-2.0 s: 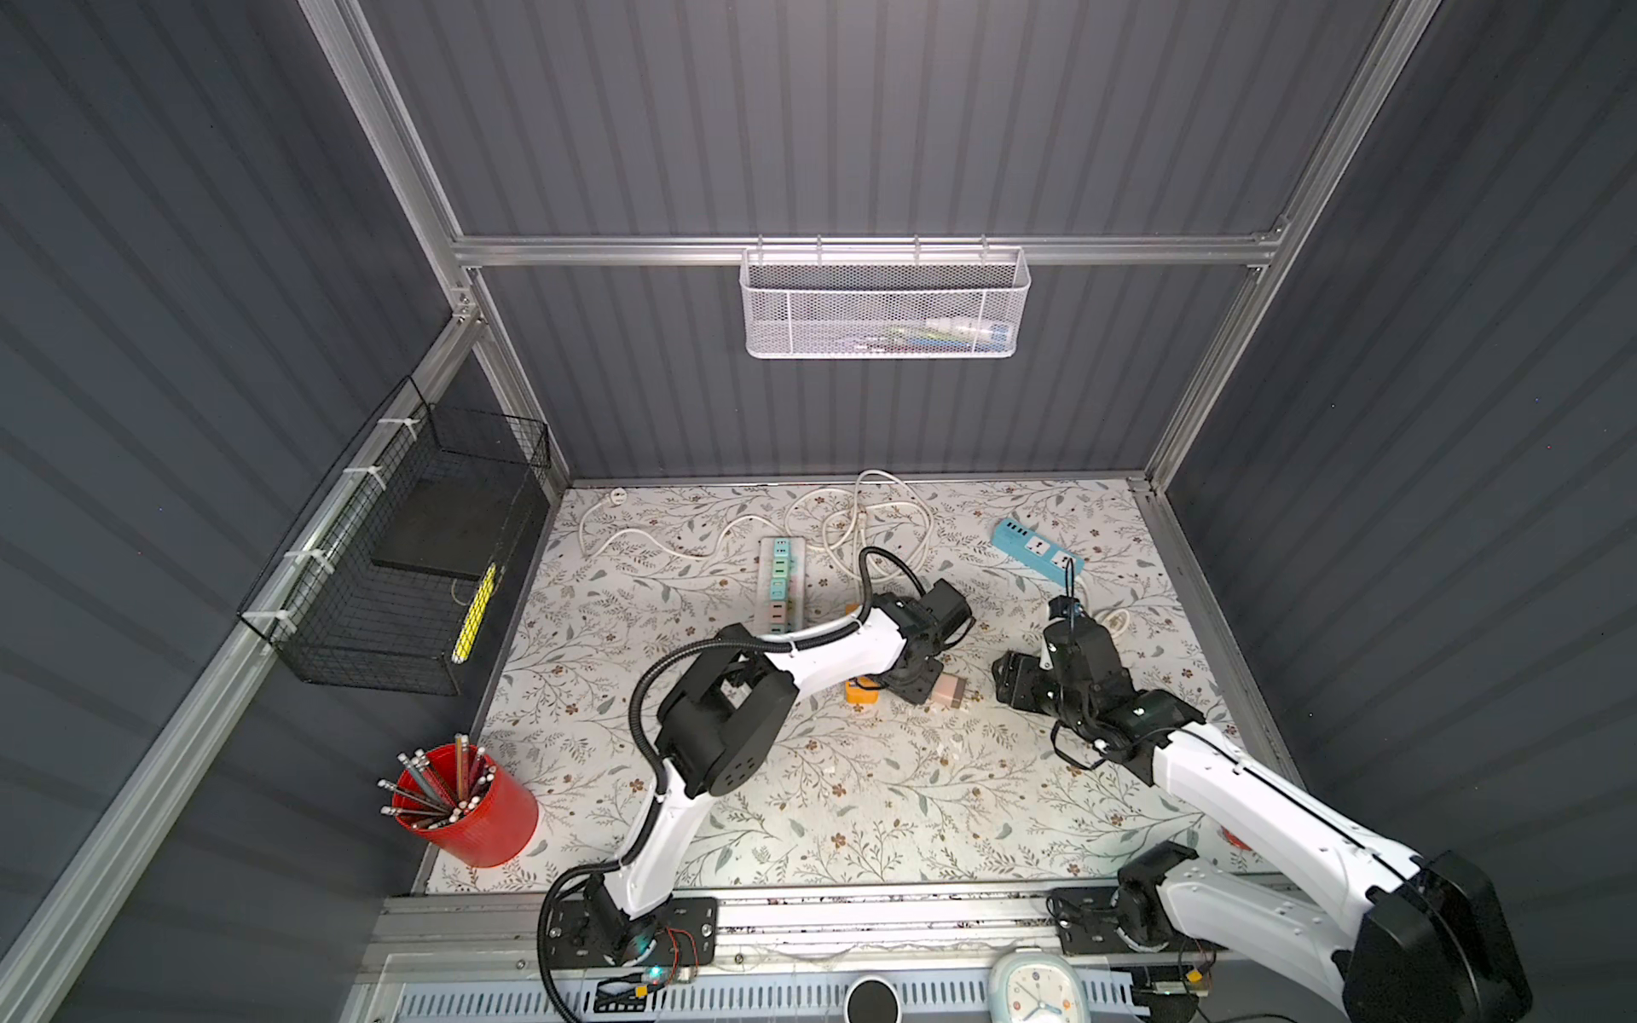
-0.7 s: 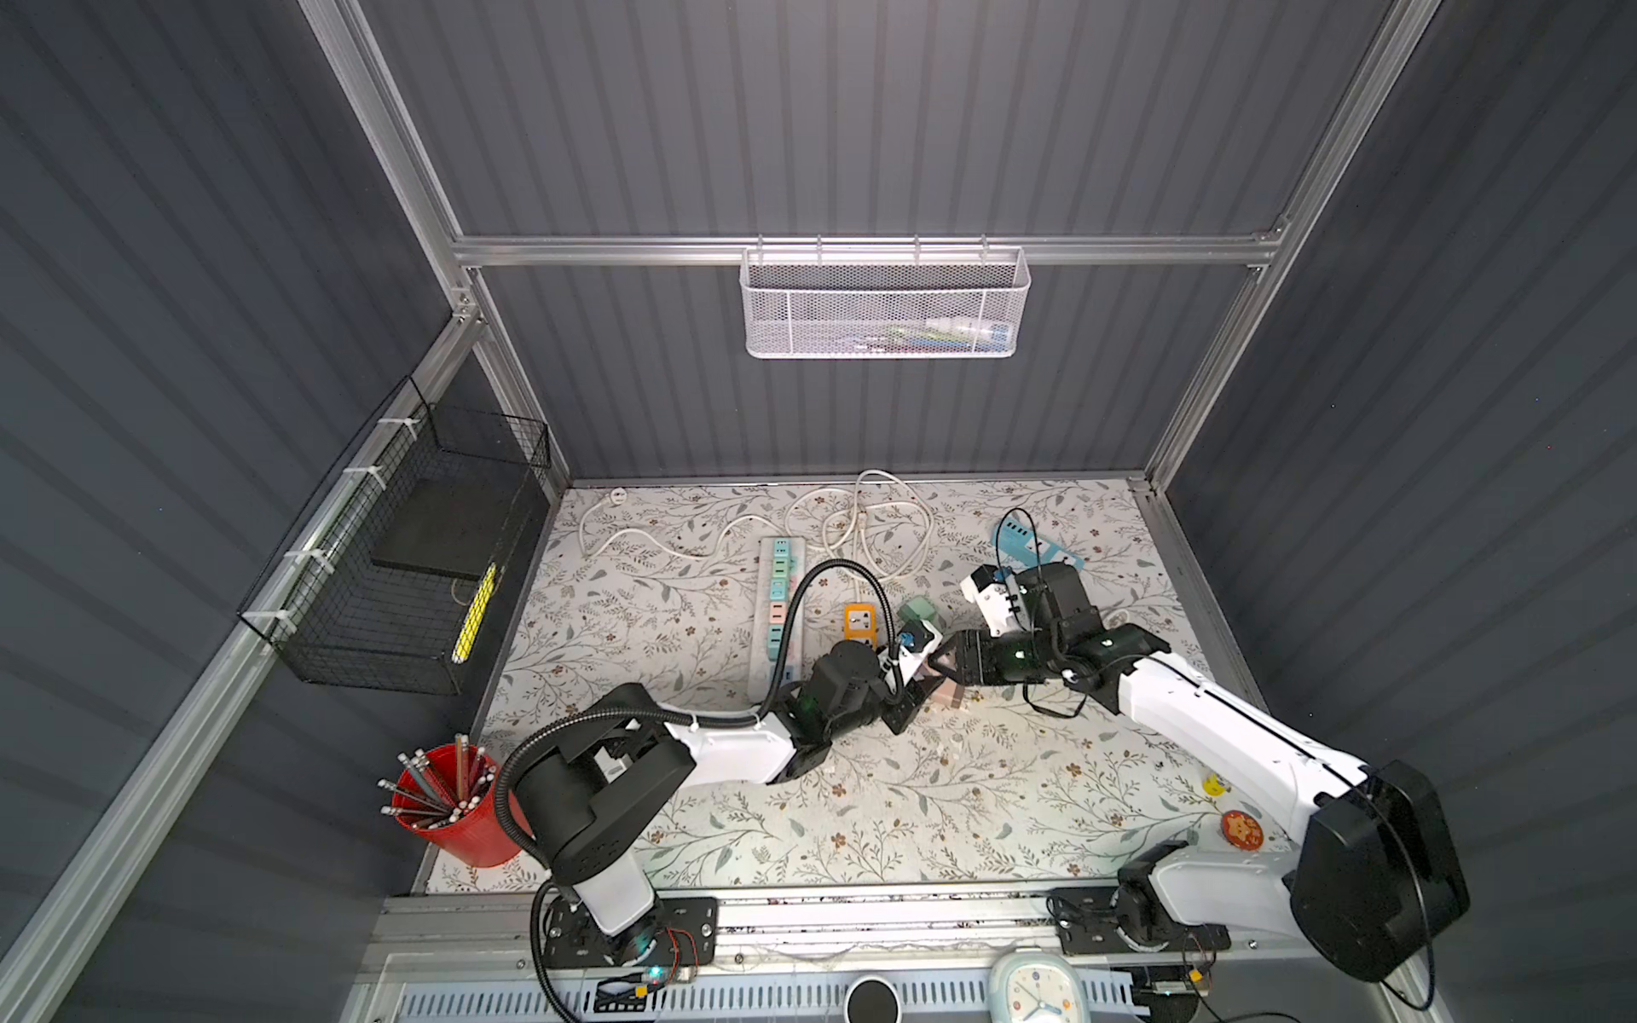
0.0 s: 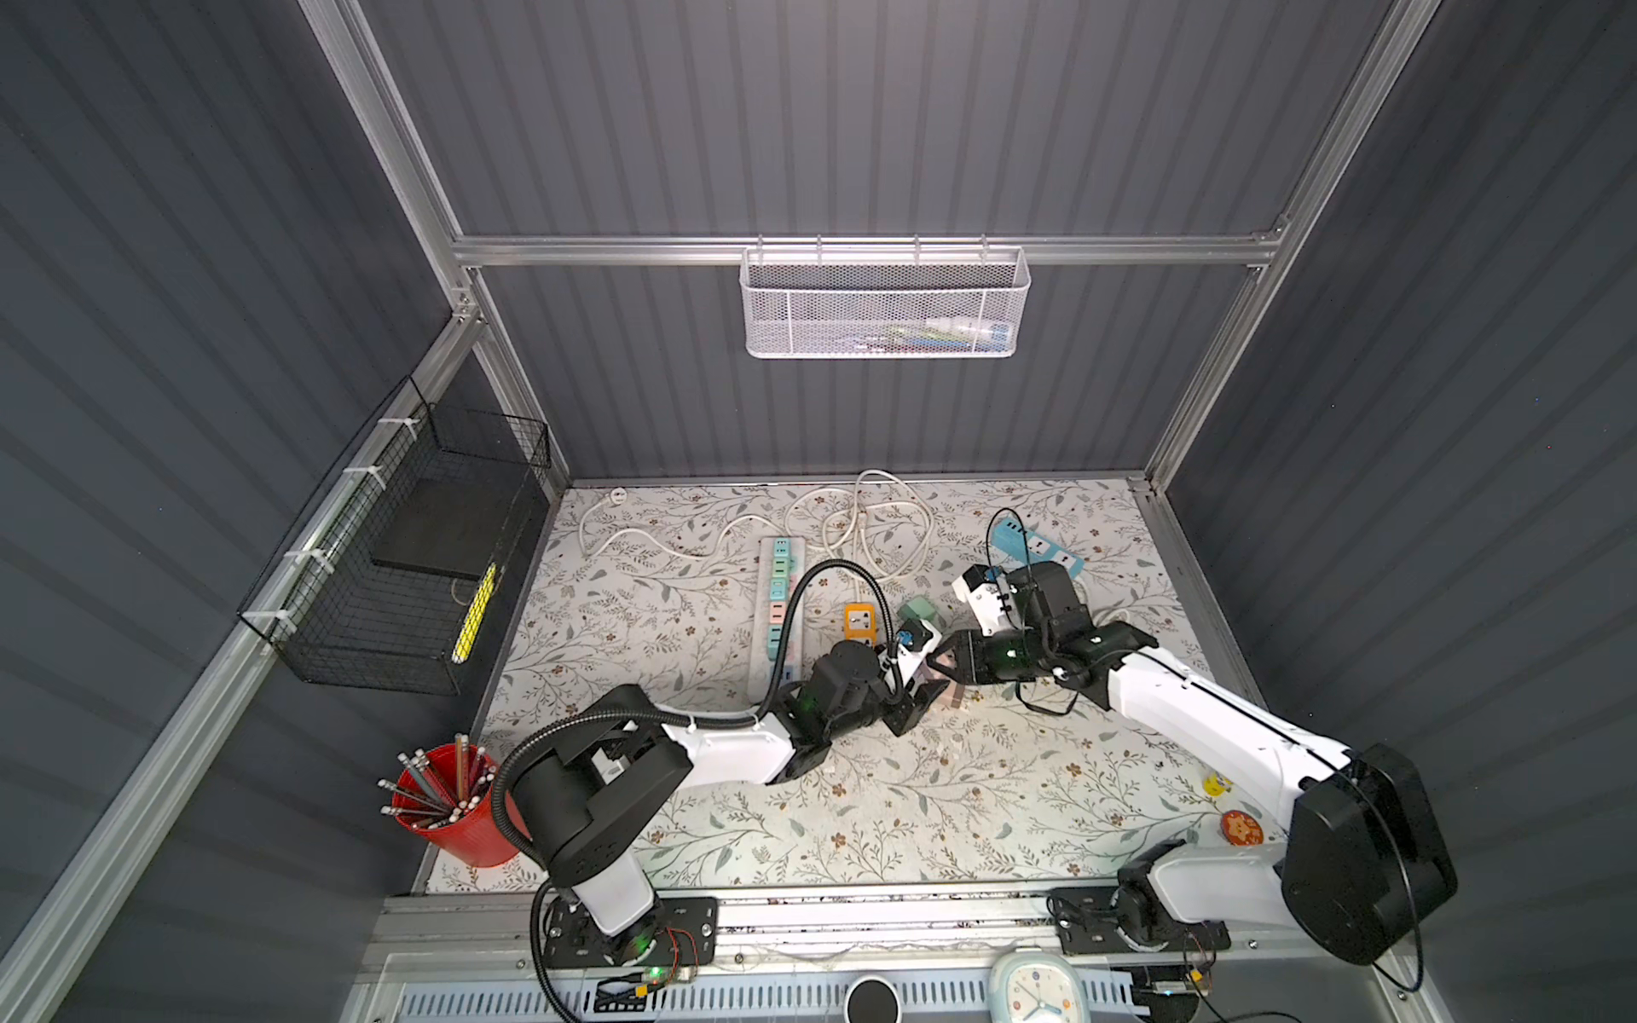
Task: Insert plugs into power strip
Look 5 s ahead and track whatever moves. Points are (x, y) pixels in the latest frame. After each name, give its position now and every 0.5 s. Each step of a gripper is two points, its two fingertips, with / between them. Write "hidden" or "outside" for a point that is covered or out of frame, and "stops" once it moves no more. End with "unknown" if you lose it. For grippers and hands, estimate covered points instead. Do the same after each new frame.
robot's left gripper: (923, 657)/(948, 684) (804, 620)/(871, 628) (737, 661)/(806, 655) (730, 686)/(797, 673) (727, 687)/(794, 673) (727, 686)/(794, 672) (729, 686)/(796, 672) (730, 683)/(797, 671) (725, 683)/(793, 670) (712, 670)/(782, 658) (711, 666)/(781, 654)
robot's right gripper: (928, 662)/(941, 662) (899, 610)/(915, 611) (870, 598)/(886, 599) (861, 598)/(877, 600) (857, 605)/(873, 607) (856, 609)/(873, 611) (858, 614)/(873, 617) (853, 614)/(870, 616) (852, 616)/(868, 617) (860, 625)/(876, 626) (850, 649)/(871, 643)

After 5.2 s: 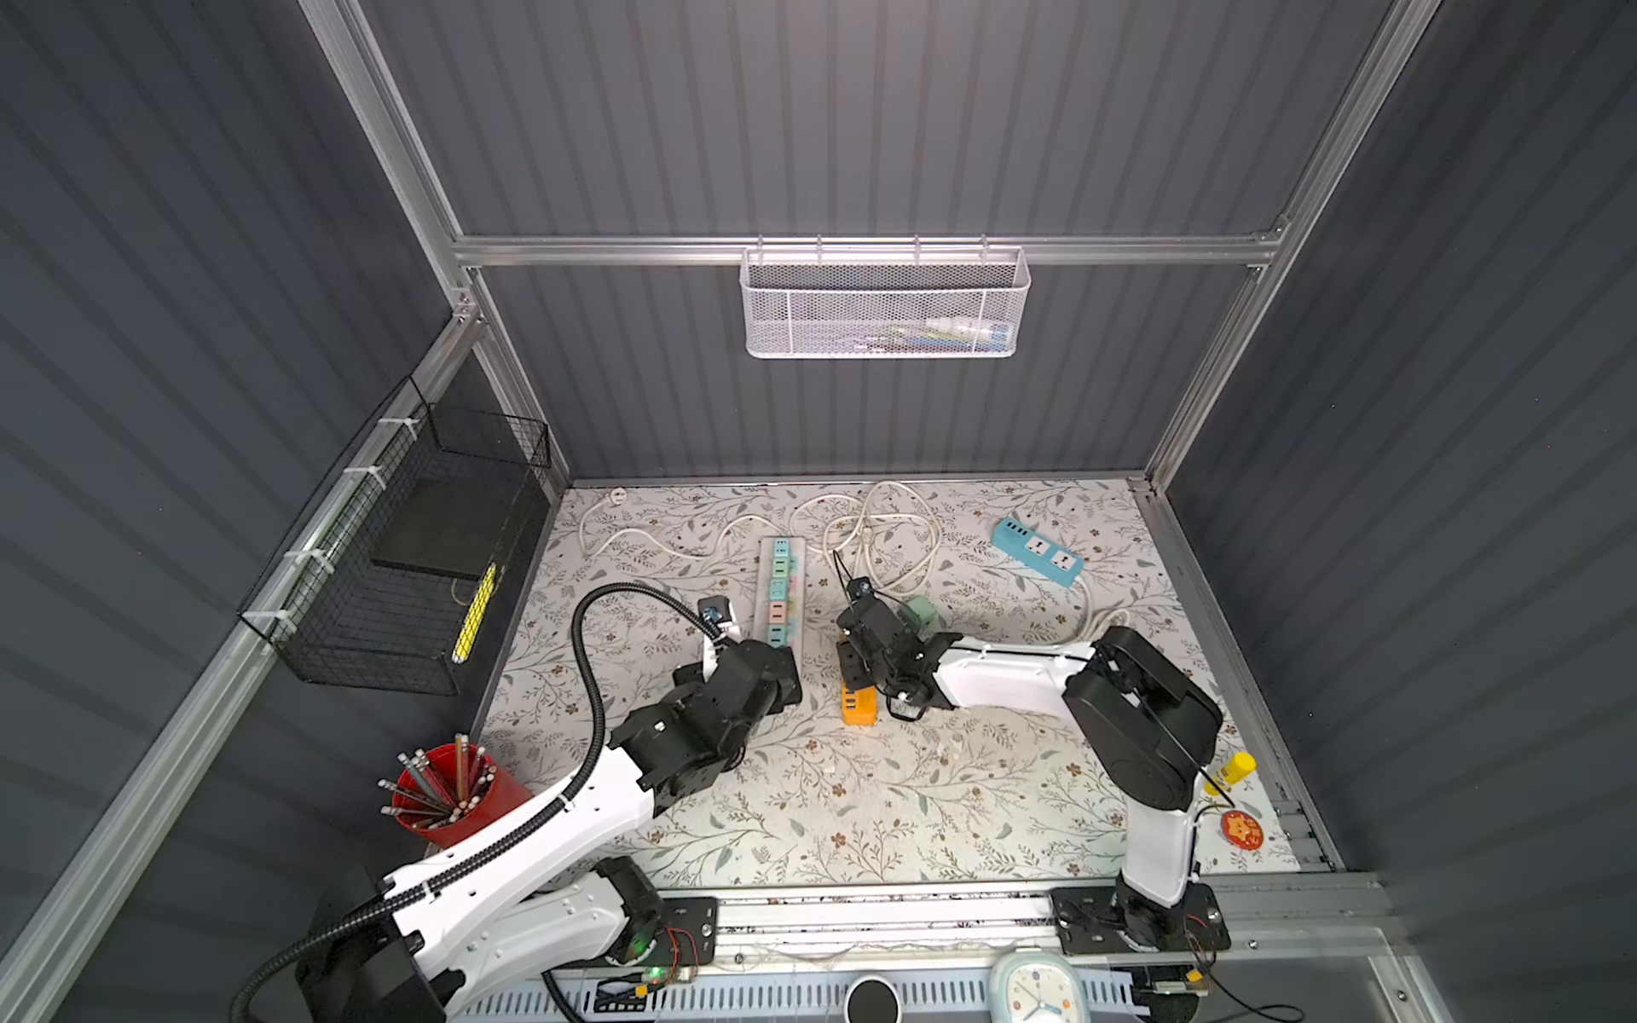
robot's left gripper: (715, 664)/(785, 652) (726, 660)/(795, 649) (722, 659)/(792, 648) (725, 663)/(794, 654) (747, 661)/(815, 657) (795, 650)/(861, 653) (809, 651)/(874, 658) stops
robot's right gripper: (839, 656)/(868, 648) (832, 632)/(874, 622) (858, 606)/(895, 601) (864, 620)/(897, 617) (883, 612)/(929, 609) (939, 671)/(986, 673) (912, 702)/(956, 704) (912, 686)/(958, 690) (942, 659)/(991, 667) (963, 680)/(1007, 690) (935, 693)/(977, 701)

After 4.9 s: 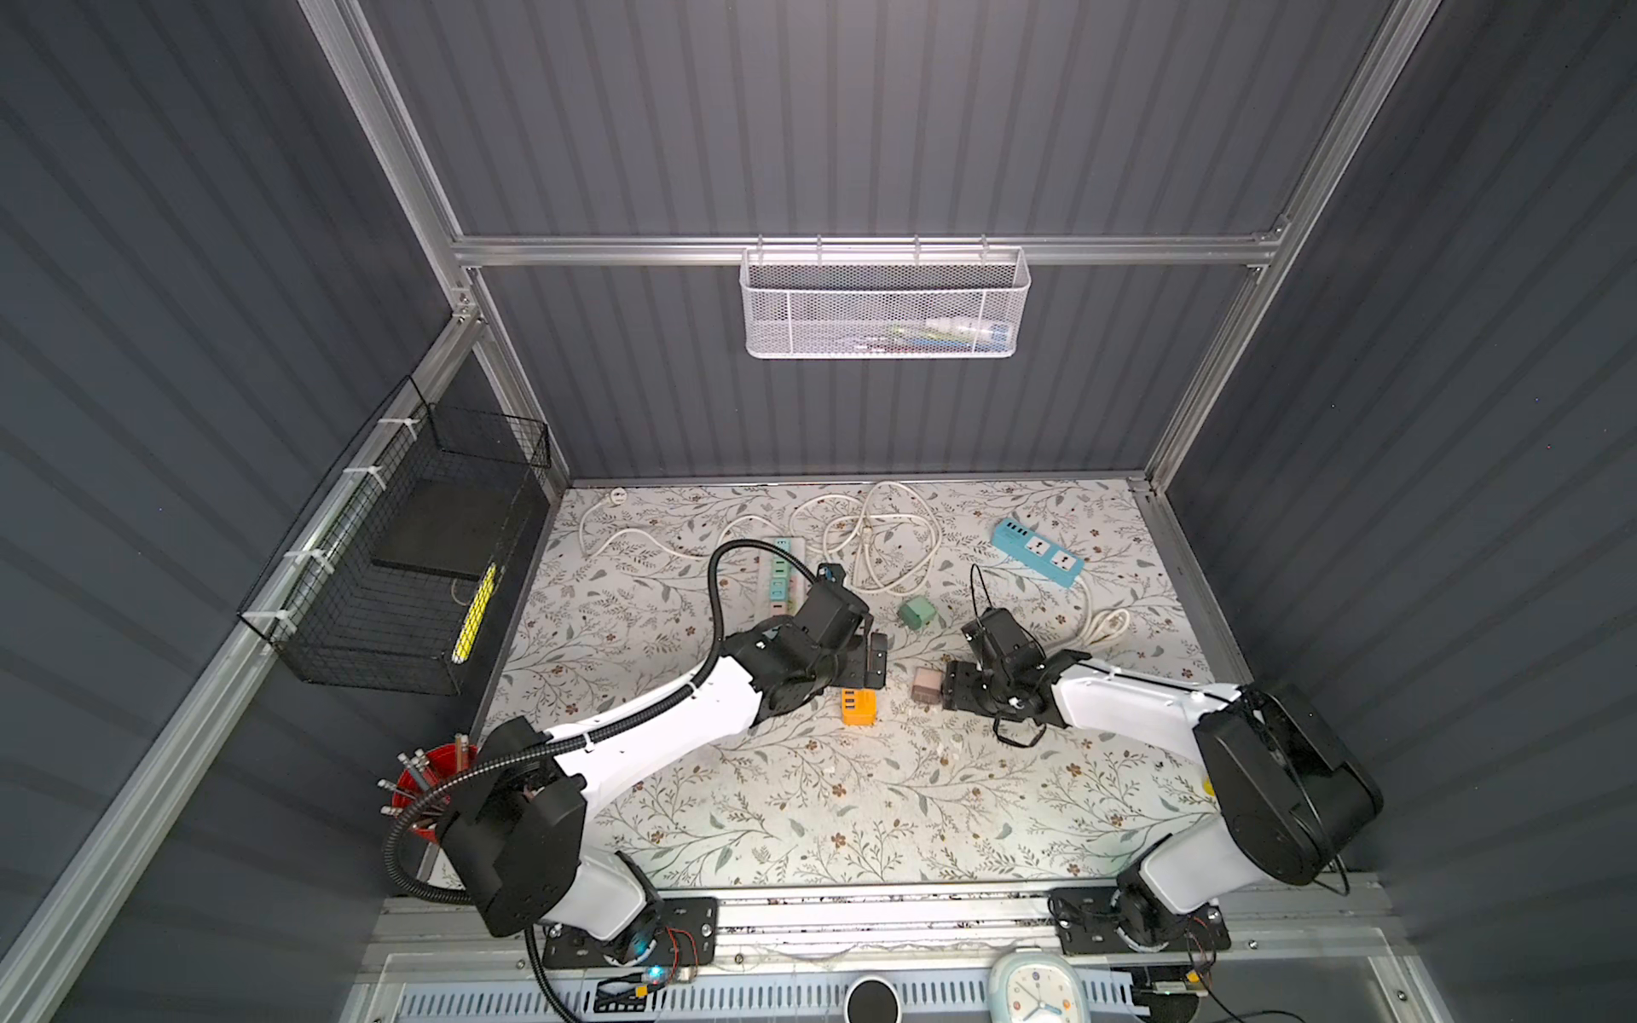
robot's left gripper: (818, 647)/(882, 654) (849, 654)/(912, 671) (898, 685)/(944, 708) (895, 682)/(927, 701) (902, 682)/(924, 696) (909, 684)/(931, 701) (933, 675)/(952, 697) (938, 675)/(957, 697) (873, 655)/(922, 691) (722, 660)/(790, 650) (705, 663)/(775, 650)
robot's right gripper: (942, 691)/(984, 699) (951, 690)/(998, 695) (1010, 689)/(1055, 700) (1012, 683)/(1057, 695) (1010, 687)/(1055, 699) (988, 664)/(1028, 671) (934, 673)/(962, 674) (934, 678)/(947, 679) (913, 668)/(927, 668) (876, 653)/(893, 654) (863, 644)/(880, 646)

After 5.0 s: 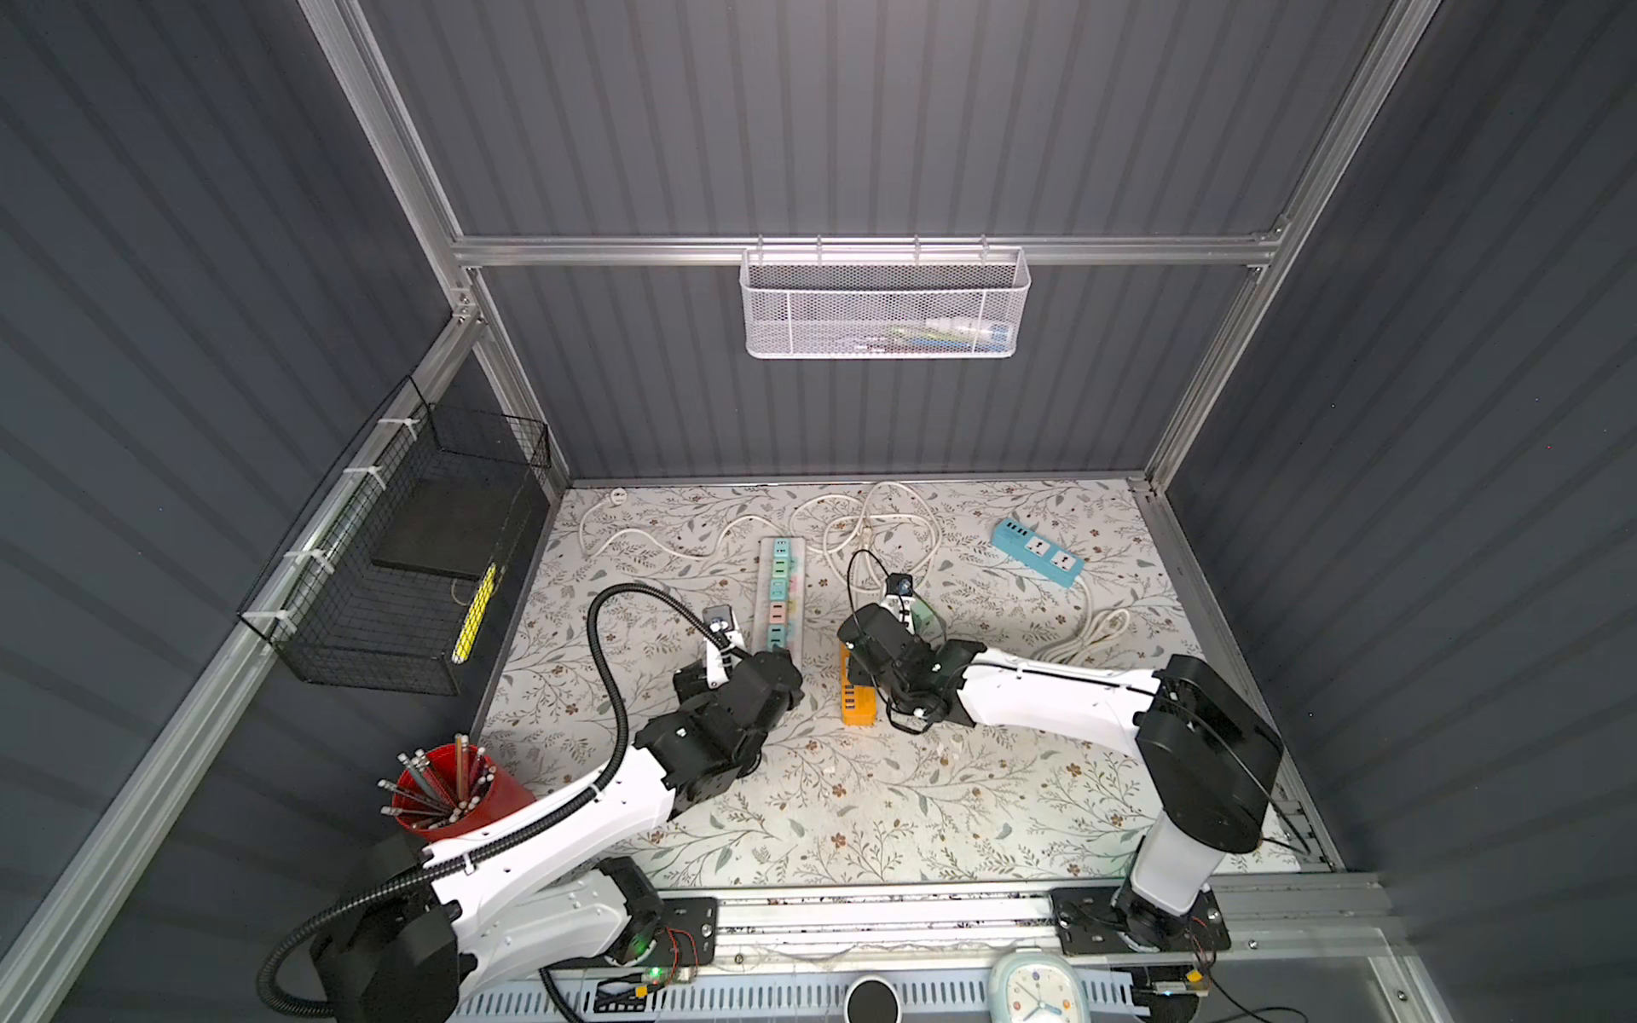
robot's left gripper: (705, 662)/(774, 649) (705, 667)/(774, 652) (706, 668)/(775, 653) (698, 675)/(767, 658) (690, 675)/(760, 657) (700, 665)/(769, 649) (709, 663)/(778, 648) (730, 655)/(798, 643) (751, 645)/(819, 637) (768, 639)/(835, 636) (772, 631)/(840, 630)
robot's right gripper: (862, 644)/(879, 646) (860, 651)/(877, 653) (854, 657)/(871, 659) (852, 657)/(870, 659) (843, 631)/(886, 634) (862, 620)/(904, 620) (862, 646)/(900, 646) (900, 605)/(946, 608) (1081, 584)/(1128, 611) (1077, 625)/(1120, 657) (1073, 644)/(1091, 659)

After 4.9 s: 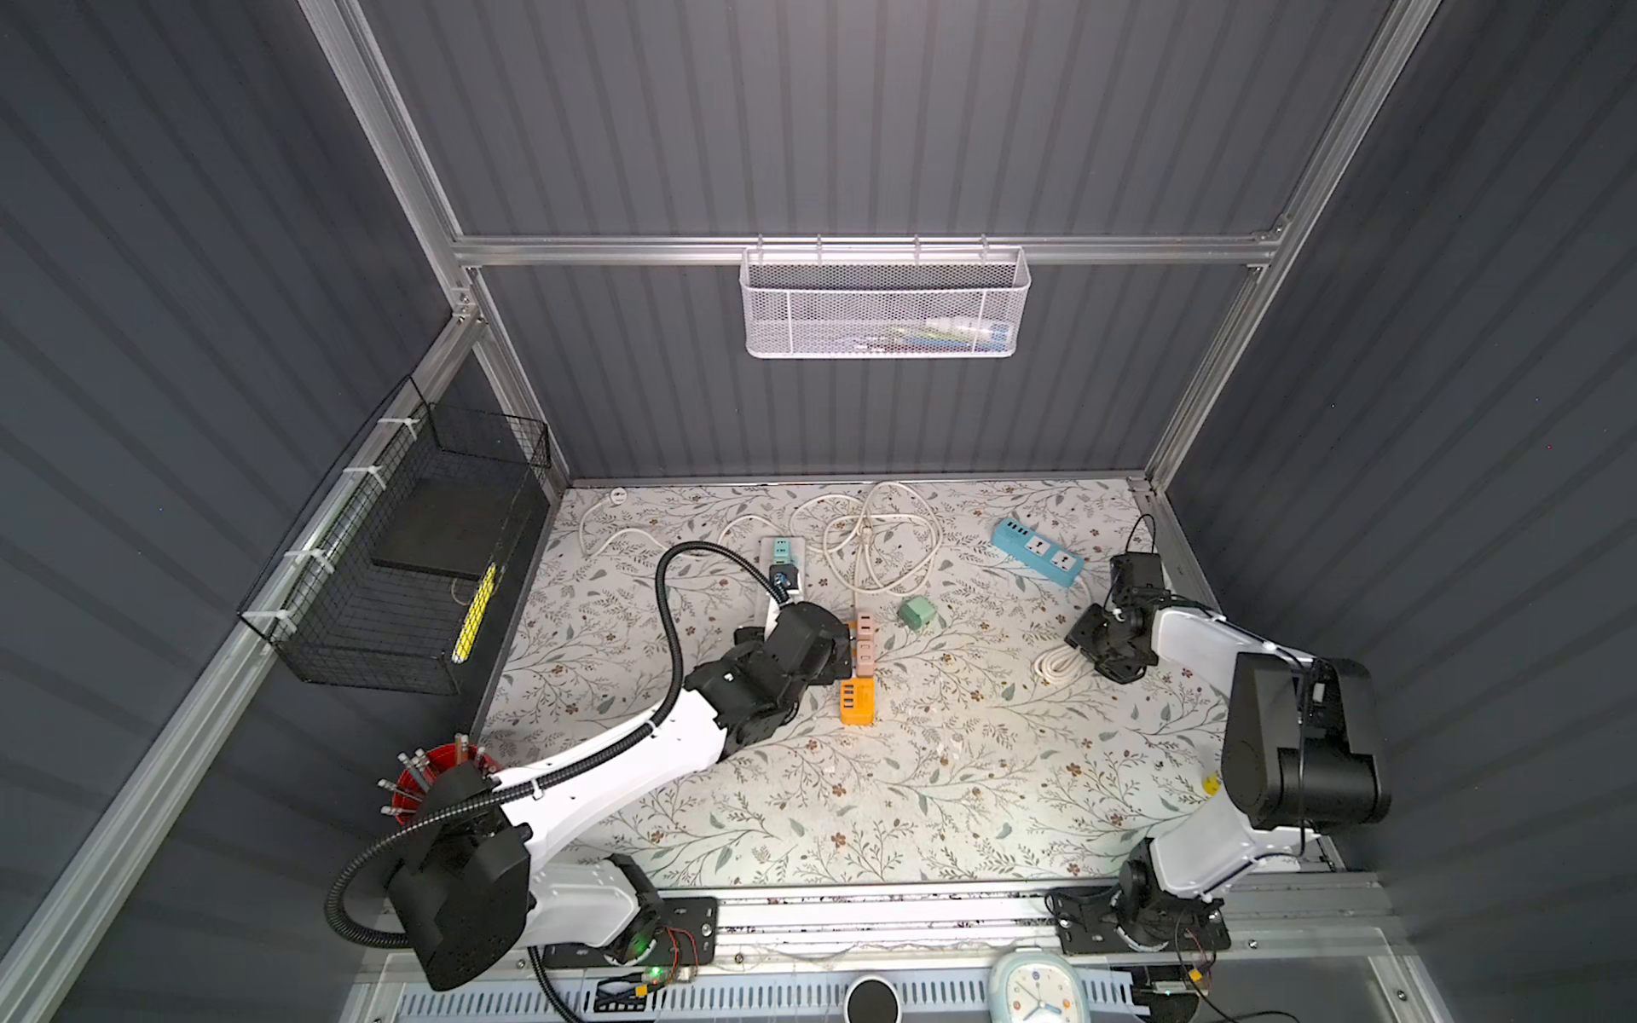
green plug: (916, 614) (916, 614) (916, 614) hidden hidden hidden hidden hidden (940, 578) (934, 586) (929, 592)
blue power strip: (1036, 547) (1041, 555) (980, 611) (980, 612) stops
bundled white cord: (1074, 655) (1059, 678) (1021, 744) (1012, 738) (1004, 731) (998, 726) stops
robot's left gripper: (771, 633)/(839, 631) (784, 621)/(852, 622) (823, 606)/(889, 612) (876, 588)/(935, 607) (909, 589)/(952, 617) (919, 595)/(946, 624) (911, 605)/(933, 628) (910, 619)/(927, 636) (934, 553)/(956, 571) (927, 577)/(949, 593) (921, 587)/(943, 604)
robot's right gripper: (1072, 641)/(1098, 662) (1061, 666)/(1072, 675) (1018, 731)/(1036, 744) (984, 730)/(1015, 754) (980, 698)/(1017, 722) (1041, 640)/(1087, 667) (1031, 644)/(1075, 670) (1019, 642)/(1063, 665) (986, 615)/(1040, 629) (964, 606)/(1014, 609) (965, 619)/(1005, 623)

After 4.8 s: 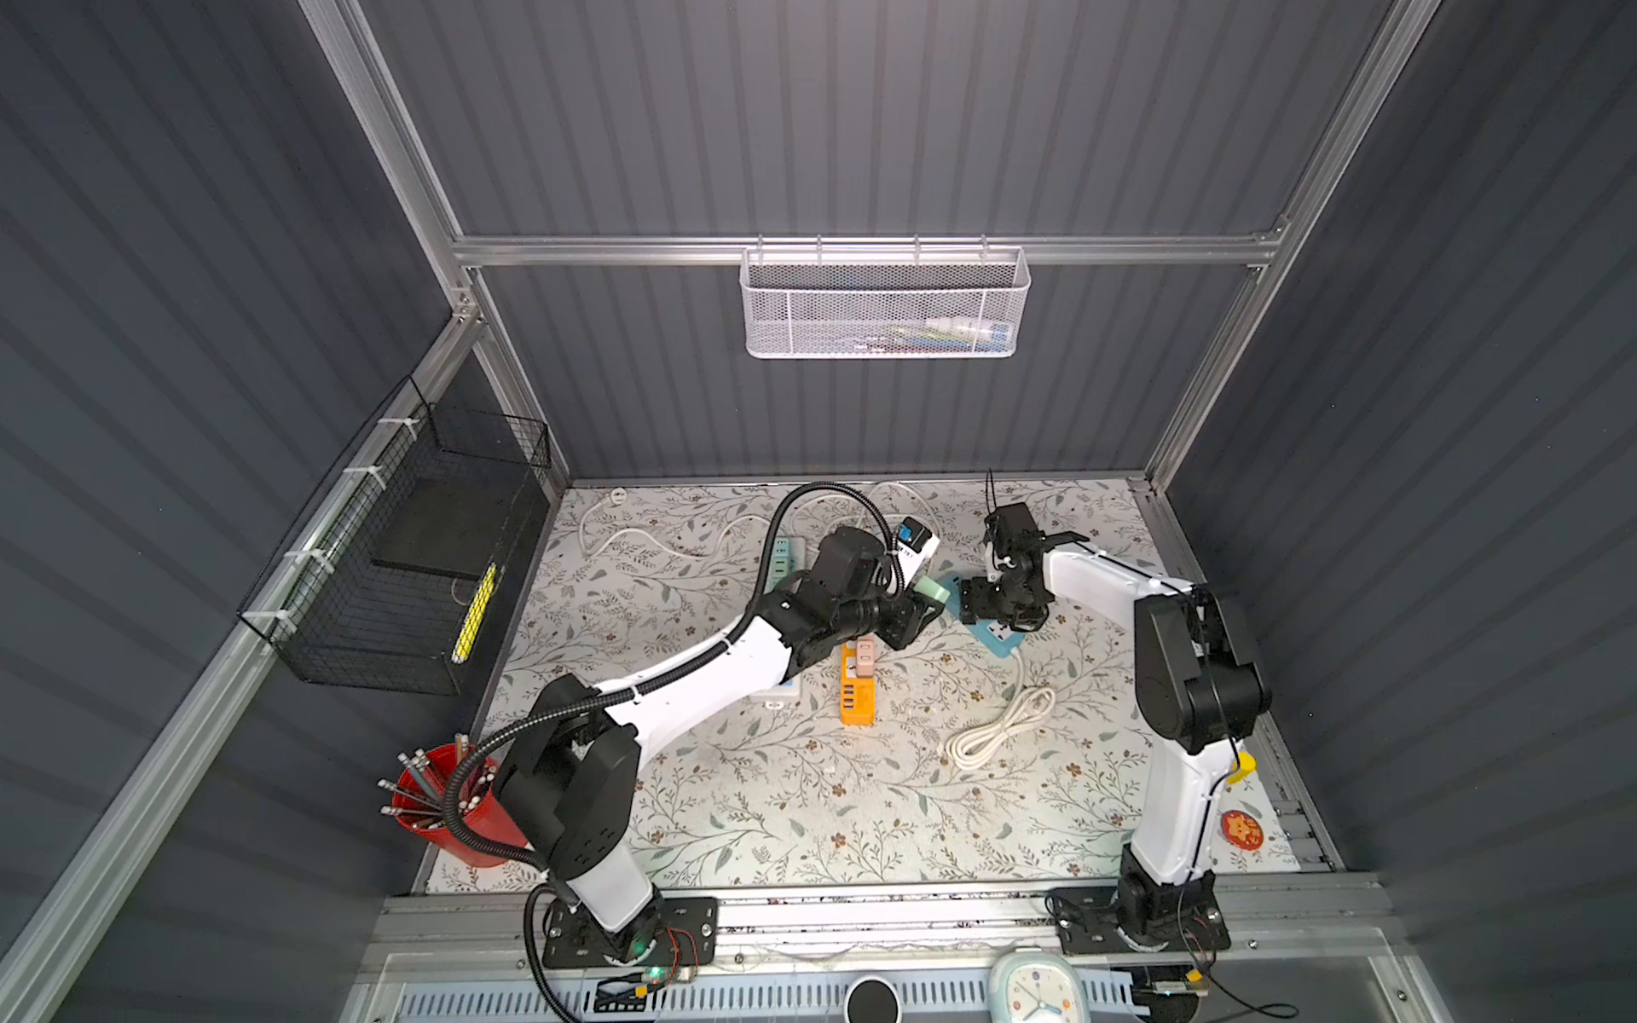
green plug: (931, 591) (926, 593) (932, 606) (941, 618) (965, 626) (975, 629) (975, 629) (976, 625) (997, 603) hidden hidden
blue power strip: (982, 614) (1003, 627) (1008, 632) stops
bundled white cord: (998, 729) (975, 744) stops
robot's left gripper: (921, 592)/(942, 608) (918, 592)/(939, 609) (914, 614)/(933, 632) (943, 616)/(960, 641) (962, 619)/(975, 647) (967, 621)/(980, 649) (969, 628)/(982, 655) (956, 612)/(983, 660) (886, 585)/(935, 622) (827, 625)/(885, 647) (831, 631)/(888, 651)
robot's right gripper: (960, 618)/(1005, 619) (982, 632)/(1021, 642) (992, 624)/(1038, 648) (998, 607)/(1022, 614) (967, 627)/(996, 632) (961, 634)/(985, 637) (962, 639)/(977, 641) (966, 635)/(979, 636) (989, 598)/(1005, 599) (1018, 595)/(1034, 596) (1014, 603)/(1031, 604)

